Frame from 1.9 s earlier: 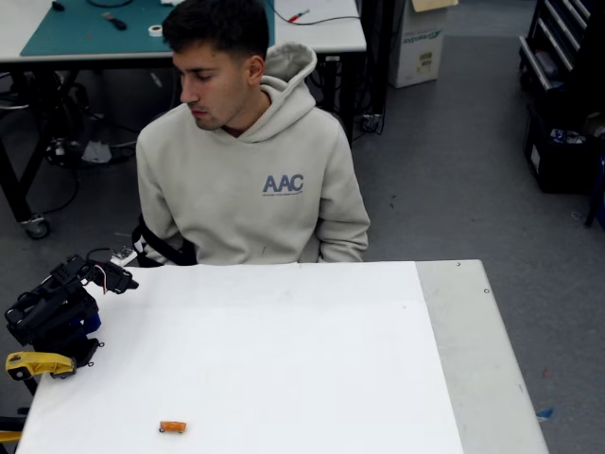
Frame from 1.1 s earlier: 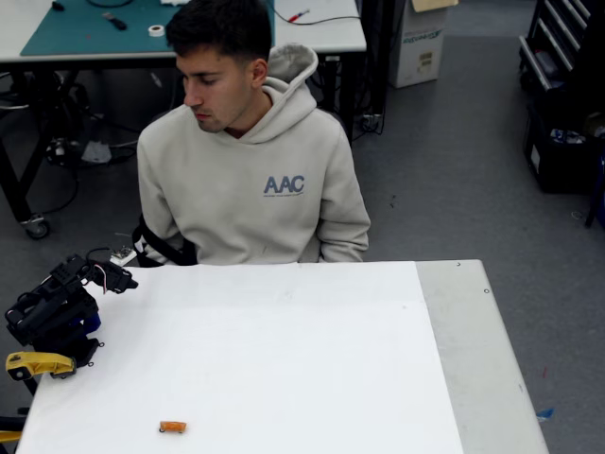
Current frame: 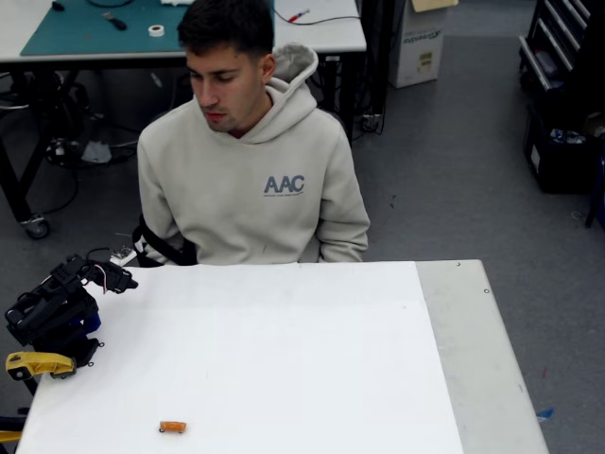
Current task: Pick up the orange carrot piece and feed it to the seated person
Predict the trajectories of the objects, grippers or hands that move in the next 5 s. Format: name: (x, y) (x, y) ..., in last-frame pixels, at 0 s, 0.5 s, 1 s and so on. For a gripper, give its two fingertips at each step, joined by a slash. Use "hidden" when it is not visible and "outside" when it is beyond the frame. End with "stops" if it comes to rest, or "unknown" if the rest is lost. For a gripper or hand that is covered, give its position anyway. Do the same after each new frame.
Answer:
gripper: (141, 288)/(141, 288) (141, 288)/(141, 288) (141, 288)/(141, 288) (141, 288)/(141, 288) (141, 288)/(141, 288) (149, 277)/(149, 277) (168, 284)/(168, 284) (191, 309)/(191, 309) (198, 348)/(198, 348) (181, 389)/(181, 389) (167, 420)/(167, 420)

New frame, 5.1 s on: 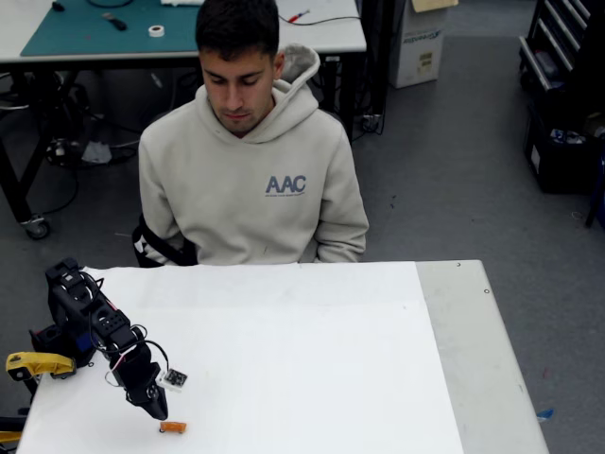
orange carrot piece: (173, 428) (173, 428) (173, 428) (173, 428) (173, 428) (172, 428) (169, 430) (205, 385) (241, 340) (268, 291) (273, 241)
gripper: (165, 423)/(165, 423) (165, 427)/(165, 427) (169, 424)/(172, 424) (170, 425)/(188, 423) (172, 426)/(190, 426) (170, 431)/(179, 431) (158, 438)/(163, 439) (183, 427)/(188, 427) (241, 372)/(246, 369) (273, 277)/(275, 271) (281, 238)/(282, 232)

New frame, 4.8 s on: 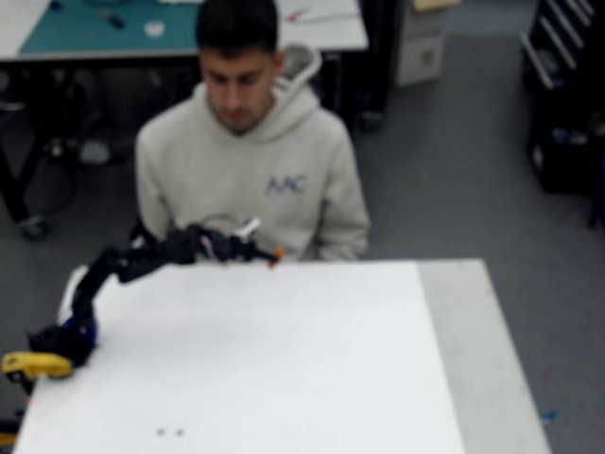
orange carrot piece: (276, 257) (269, 216) (257, 177) (234, 142) (233, 141) (232, 140) (231, 139) stops
gripper: (281, 261)/(283, 256) (277, 216)/(276, 211) (264, 175)/(261, 171) (240, 140)/(236, 137) (239, 139)/(235, 136) (236, 137)/(232, 134) (234, 136)/(231, 133) (246, 145)/(234, 133) (263, 166)/(256, 156) (284, 201)/(284, 201) (271, 224)/(271, 224)

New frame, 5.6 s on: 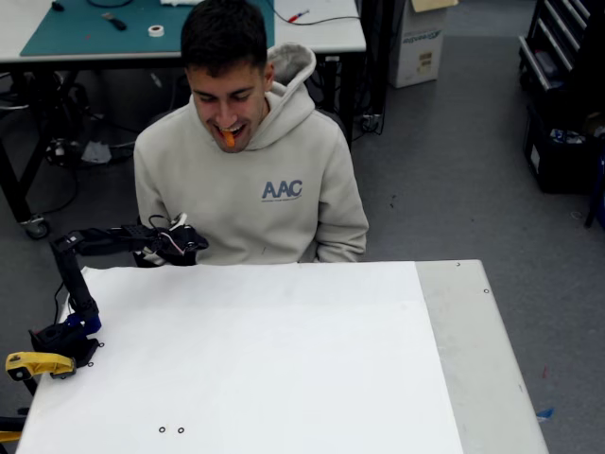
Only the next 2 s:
gripper: (214, 245)/(214, 244) (183, 248)/(183, 247) (160, 261)/(160, 260) (158, 247)/(158, 247) (149, 267)/(150, 266)

